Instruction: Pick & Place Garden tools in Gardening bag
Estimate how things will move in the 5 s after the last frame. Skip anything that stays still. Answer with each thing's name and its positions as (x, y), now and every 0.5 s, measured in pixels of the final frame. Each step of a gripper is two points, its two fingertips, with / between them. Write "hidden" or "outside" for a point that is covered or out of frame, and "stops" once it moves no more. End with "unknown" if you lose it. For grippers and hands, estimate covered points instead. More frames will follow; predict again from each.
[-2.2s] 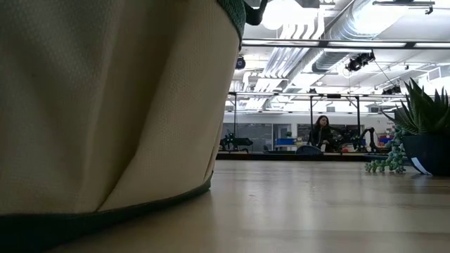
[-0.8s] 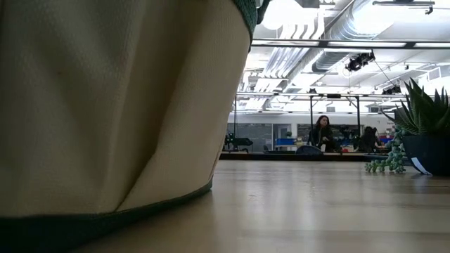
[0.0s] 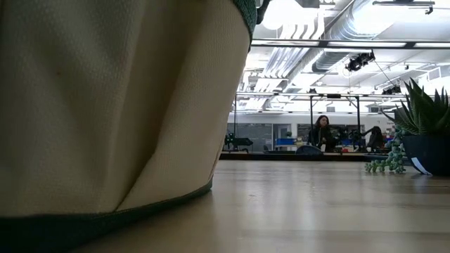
cream canvas gardening bag with green trim: (112, 107) (112, 107) (112, 107) (116, 108) (120, 108) (122, 109) (127, 110) (129, 110) stops

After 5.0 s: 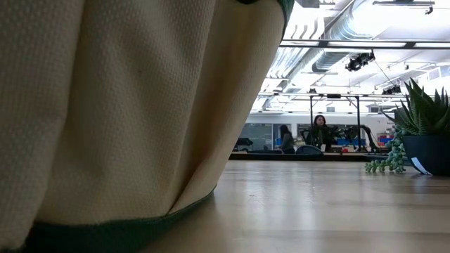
robot's left gripper: outside outside outside outside outside outside outside (27, 1)/(27, 1) (33, 5)/(33, 5) (94, 25)/(94, 25) (115, 44)/(115, 44)
robot's right gripper: outside outside outside outside outside (382, 1)/(382, 1) (375, 26)/(375, 26) (380, 35)/(380, 35) (382, 61)/(382, 61) (361, 72)/(361, 72) (357, 74)/(357, 74)

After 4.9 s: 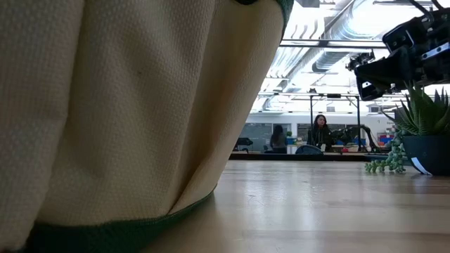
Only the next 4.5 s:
robot's left gripper: (116, 44)/(116, 44) (121, 64)/(121, 64) (122, 94)/(122, 94) (122, 89)/(122, 89) (123, 60)/(123, 60) stops
robot's right gripper: (356, 75)/(356, 75) (348, 81)/(348, 81) stops

